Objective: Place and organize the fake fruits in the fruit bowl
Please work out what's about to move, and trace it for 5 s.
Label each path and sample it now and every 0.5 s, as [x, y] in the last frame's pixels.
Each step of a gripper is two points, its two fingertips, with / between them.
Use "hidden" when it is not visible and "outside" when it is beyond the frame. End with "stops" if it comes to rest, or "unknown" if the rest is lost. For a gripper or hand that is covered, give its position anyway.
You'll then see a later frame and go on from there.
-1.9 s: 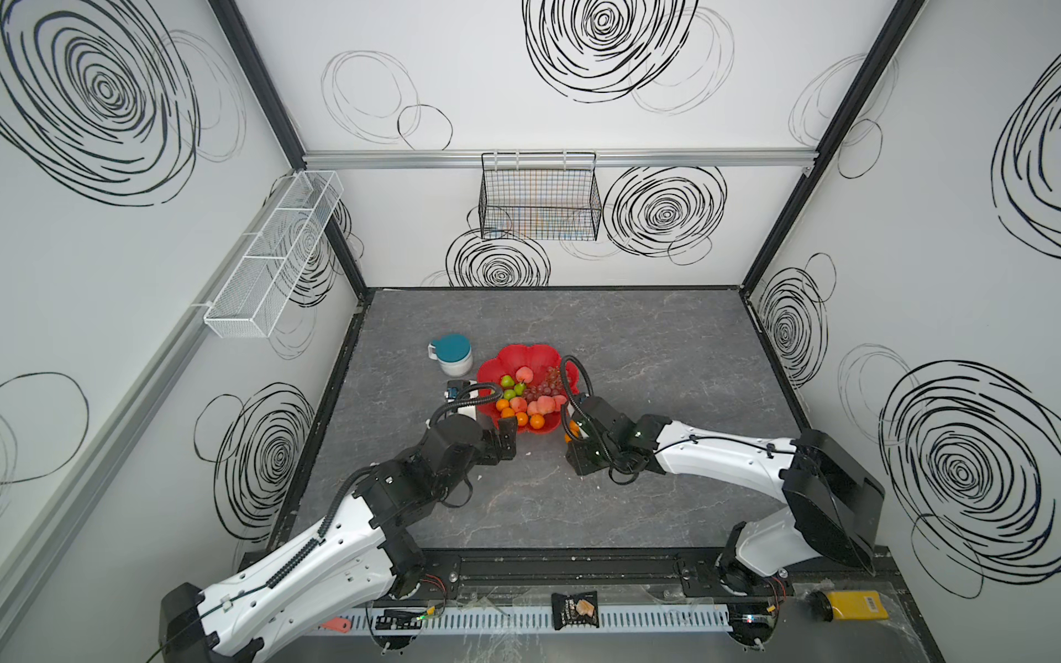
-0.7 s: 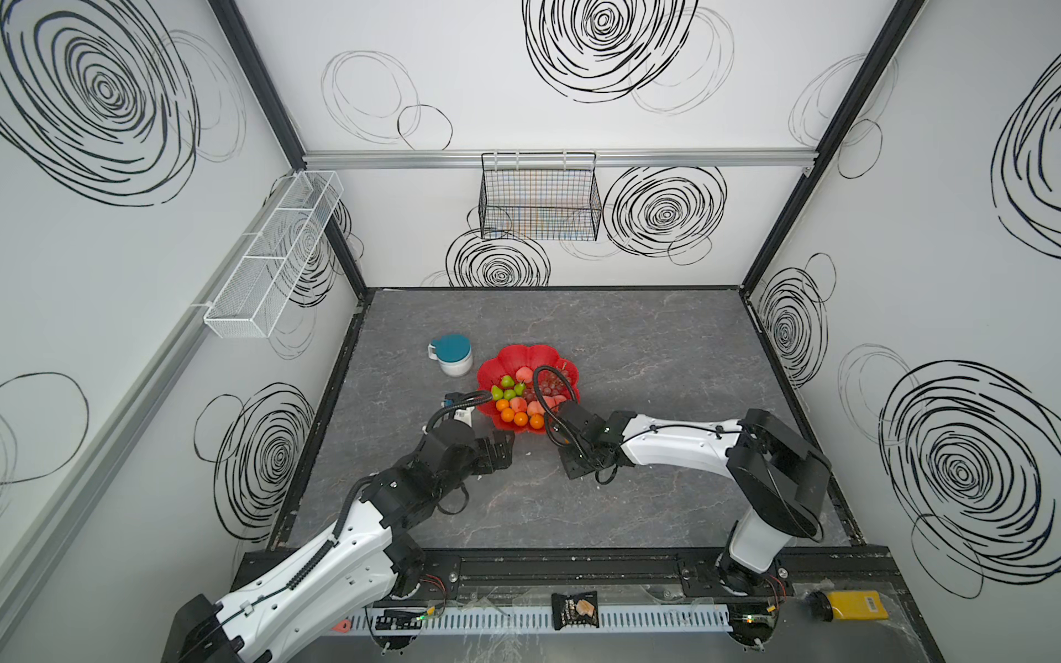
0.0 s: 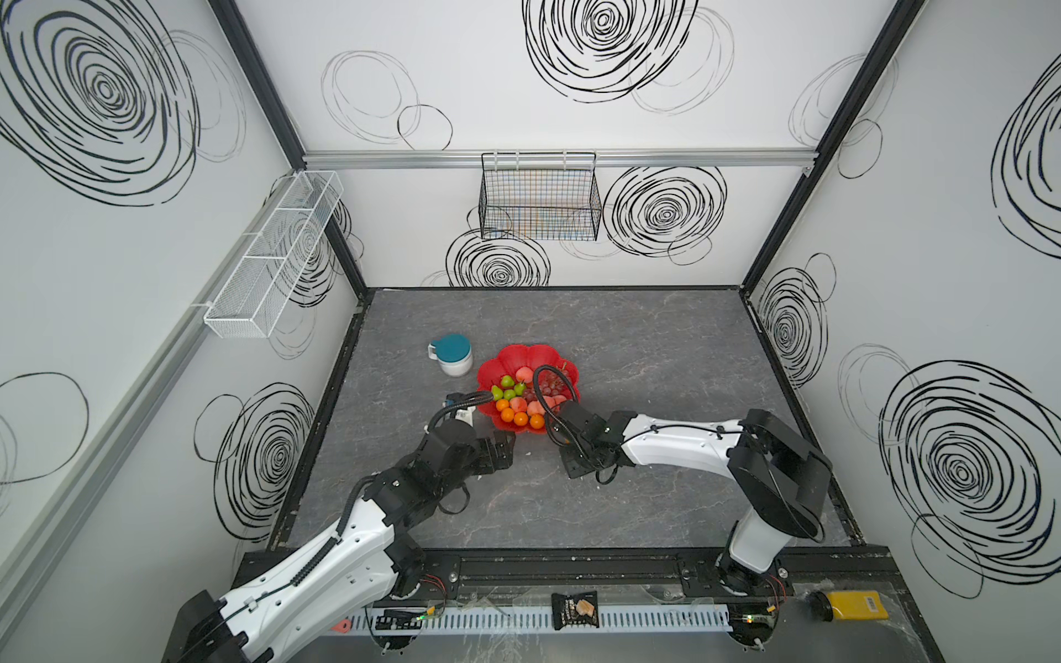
small orange fruit: hidden [567, 429] hidden hidden hidden [519, 421] stops
robot's left gripper: [479, 441]/[516, 436] [490, 439]/[525, 434] [474, 425]/[506, 414] [466, 426]/[496, 413] [468, 431]/[498, 418] [473, 435]/[506, 426] [508, 438]/[545, 440] [526, 436]/[561, 439] [521, 427]/[556, 428] [513, 426]/[547, 426] [513, 427]/[547, 427]
robot's right gripper: [561, 464]/[575, 459] [554, 445]/[567, 440] [525, 425]/[538, 420] [511, 417]/[524, 412] [511, 416]/[527, 410] [510, 412]/[528, 405] [553, 419]/[570, 415] [566, 432]/[583, 430] [560, 437]/[578, 435] stops

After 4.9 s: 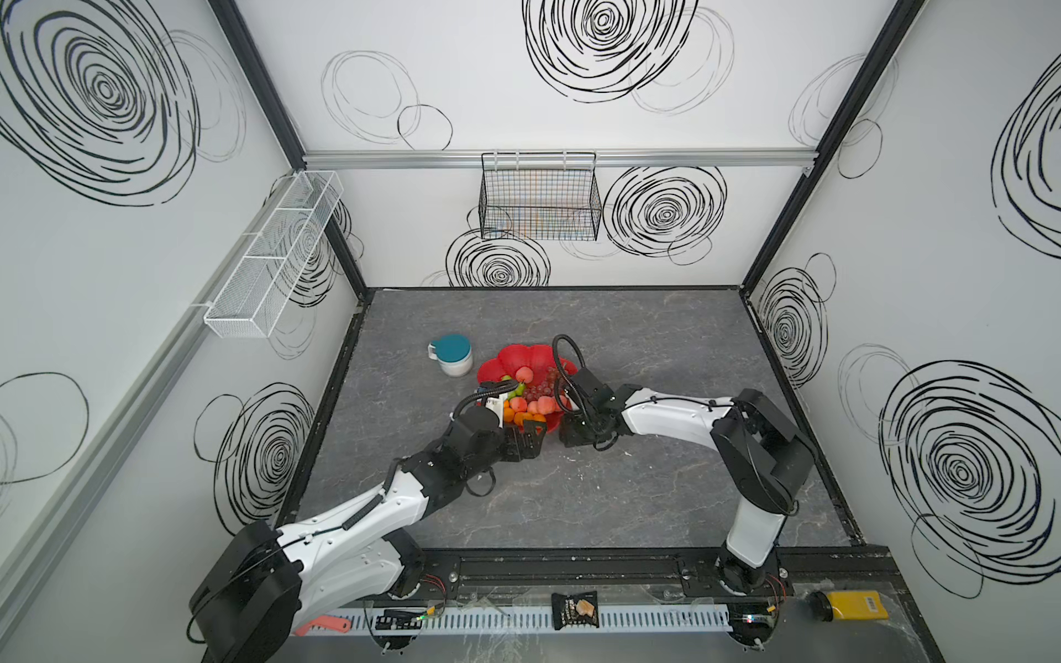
robot's left gripper: [513, 427]/[547, 427] [512, 428]/[547, 428] [518, 433]/[552, 436] [501, 420]/[534, 418] [476, 422]/[506, 413] [470, 424]/[499, 414] [469, 425]/[498, 414] [468, 426]/[498, 416] [479, 430]/[510, 423] [531, 439]/[559, 442] [551, 439]/[581, 441]
robot's right gripper: [555, 437]/[572, 436] [556, 437]/[570, 436] [559, 438]/[572, 436] [548, 432]/[561, 429] [513, 420]/[526, 417] [504, 422]/[517, 419] [498, 417]/[511, 413] [498, 417]/[513, 413] [511, 403]/[526, 399] [576, 417]/[591, 417] [590, 425]/[604, 425]

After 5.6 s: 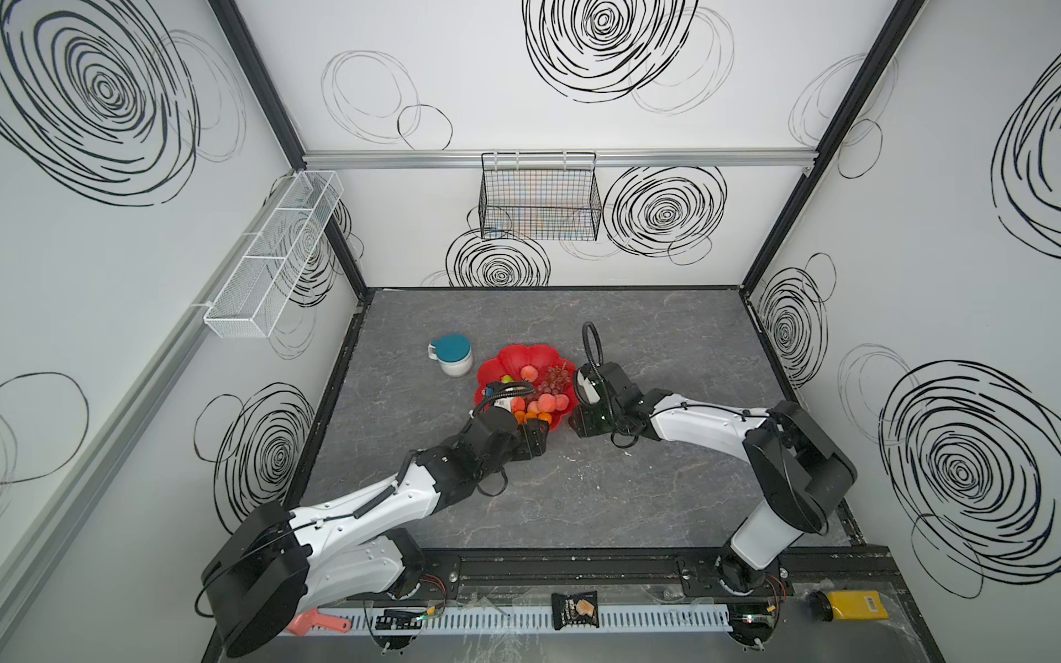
robot's left gripper: [521, 429]/[549, 426] [518, 431]/[546, 426] [510, 434]/[538, 429] [508, 436]/[537, 432] [497, 427]/[525, 419] [470, 425]/[496, 412] [468, 429]/[493, 415] [466, 429]/[495, 414] [444, 414]/[477, 398] [385, 410]/[421, 387] [380, 407]/[421, 390]
robot's right gripper: [566, 422]/[583, 418] [562, 422]/[579, 418] [562, 422]/[576, 419] [564, 416]/[577, 412] [551, 408]/[564, 404] [516, 408]/[529, 403] [508, 406]/[521, 401] [508, 403]/[524, 398] [567, 394]/[594, 388] [679, 382]/[720, 396] [705, 379]/[745, 398]

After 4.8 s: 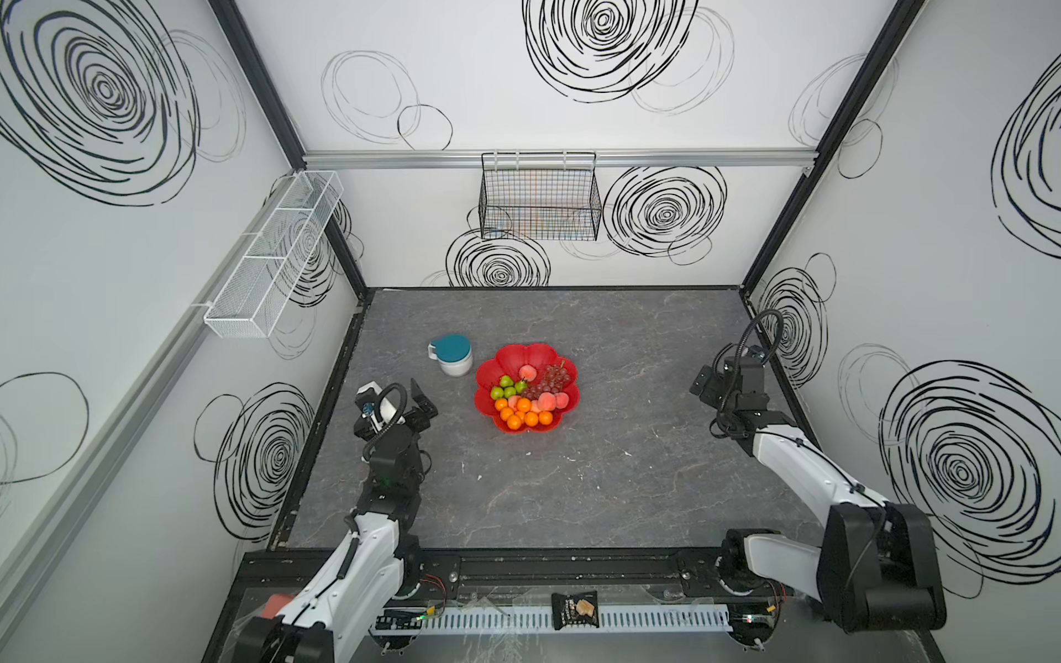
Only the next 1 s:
robot's left gripper: [374, 403]/[414, 383] [387, 400]/[429, 388] [398, 389]/[439, 381]

